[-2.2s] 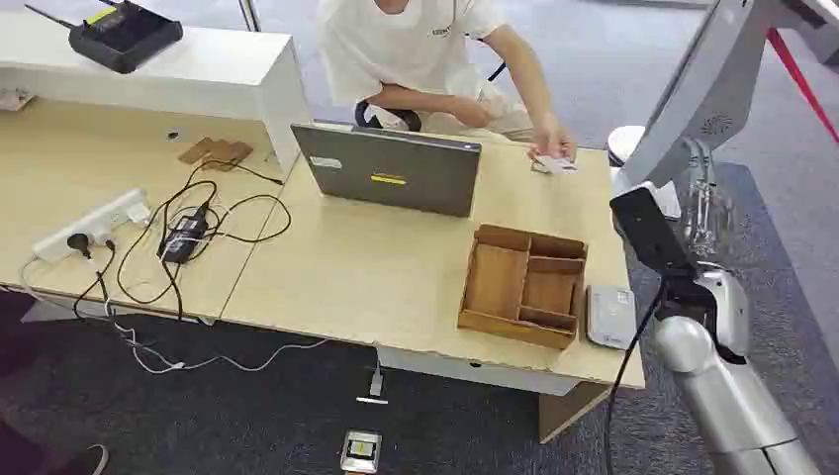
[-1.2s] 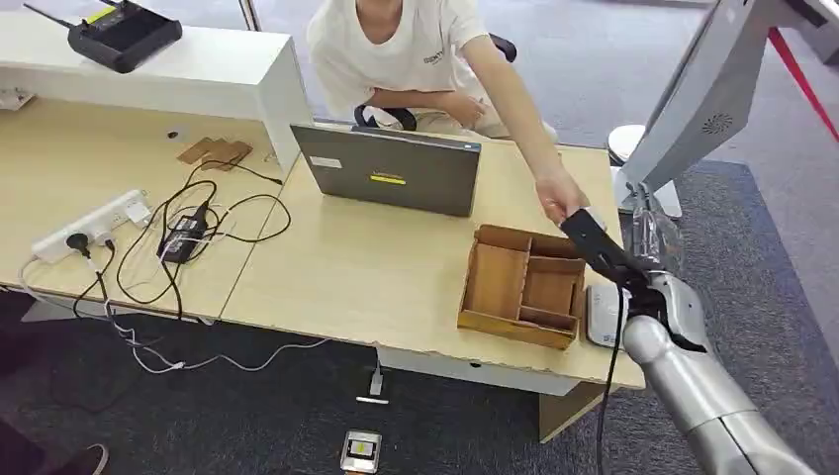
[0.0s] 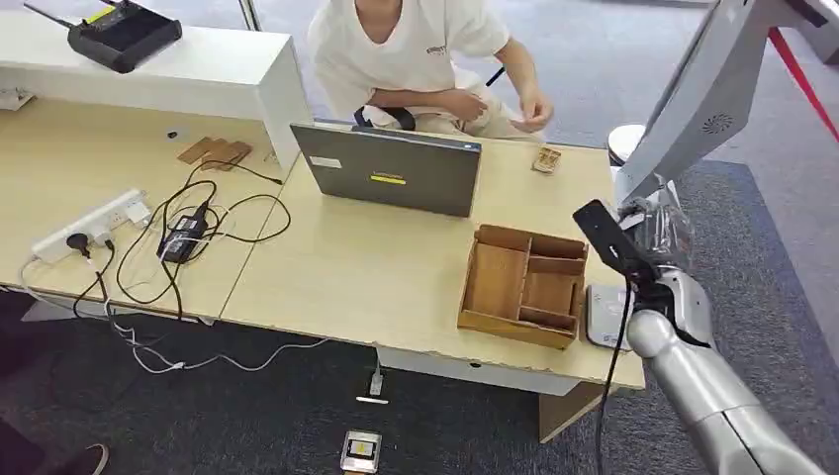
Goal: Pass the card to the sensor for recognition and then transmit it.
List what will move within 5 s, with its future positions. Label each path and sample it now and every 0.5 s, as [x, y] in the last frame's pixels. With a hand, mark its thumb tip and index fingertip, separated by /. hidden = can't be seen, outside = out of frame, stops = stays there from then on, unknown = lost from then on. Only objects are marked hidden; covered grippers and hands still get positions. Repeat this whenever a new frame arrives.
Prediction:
white ID card: [625, 222] [655, 243] [653, 267] [651, 290] [640, 300] [628, 307] [622, 308] [638, 251] [636, 197] [615, 155] [550, 146]
right robot hand: [621, 226]/[624, 210] [650, 245]/[655, 230] [648, 270]/[654, 255] [645, 294]/[652, 280] [636, 304]/[643, 290] [625, 311]/[631, 297] [619, 312]/[625, 296] [636, 255]/[641, 239] [633, 201]/[636, 184] [617, 161]/[620, 141] [581, 160]/[588, 127]
human hand on the left: [481, 102]/[484, 114] [477, 101]/[478, 114] [468, 97]/[470, 110] [459, 93]/[462, 106] [456, 103]/[460, 116] [454, 118]/[459, 130] [454, 126]/[459, 137] [458, 126]/[462, 137] stops
human hand on the right: [526, 118]/[515, 125] [477, 98]/[481, 114] [466, 93]/[470, 109] [455, 88]/[458, 103] [468, 99]/[470, 113] [488, 113]/[488, 126] [512, 154]/[515, 166] [534, 167]/[541, 177] [555, 166]/[565, 173] [568, 159]/[581, 162] [539, 135]/[556, 137]

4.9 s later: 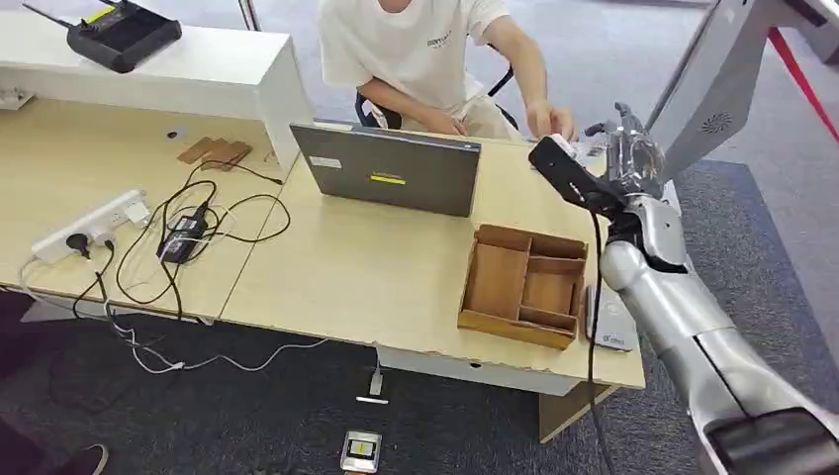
white ID card: [558, 148] [514, 135] [499, 148] [503, 159] stops
right robot hand: [583, 160]/[586, 131] [570, 160]/[596, 110] [557, 214]/[574, 161] [569, 247]/[582, 189] [531, 294]/[545, 235] [539, 308]/[559, 251] [547, 320]/[572, 265] [554, 323]/[579, 270] [547, 331]/[568, 273] [537, 344]/[558, 282] [535, 341]/[554, 279]
human hand on the right: [547, 139]/[566, 140] [506, 117]/[516, 123] [510, 146]/[507, 157] [492, 144]/[501, 156] [498, 143]/[509, 152] [476, 131]/[485, 140] [458, 121]/[465, 130] stops

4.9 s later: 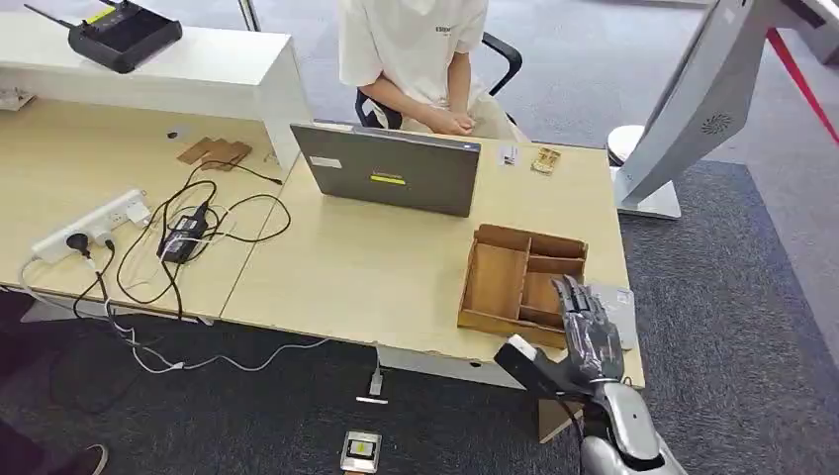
brown card: [548, 318] [548, 318] [548, 318] [548, 318] [548, 318] [547, 325] [552, 323] [580, 284] [603, 227] [585, 175] [572, 159]
right robot hand: [535, 342]/[554, 281] [535, 336]/[554, 274] [542, 335]/[565, 277] [549, 335]/[575, 278] [548, 333]/[561, 294] [547, 336]/[543, 327] [555, 330]/[553, 319] [583, 289]/[591, 266] [605, 233]/[610, 211] [586, 184]/[588, 162] [573, 171]/[578, 144]
human hand on the right: [458, 121]/[465, 131] [458, 121]/[465, 131] [458, 121]/[465, 131] [458, 121]/[465, 131] [458, 121]/[465, 131] [458, 121]/[465, 131] [458, 121]/[465, 131] [470, 115]/[474, 128] [530, 111]/[526, 128] [558, 165]/[573, 168] [550, 156]/[565, 159]

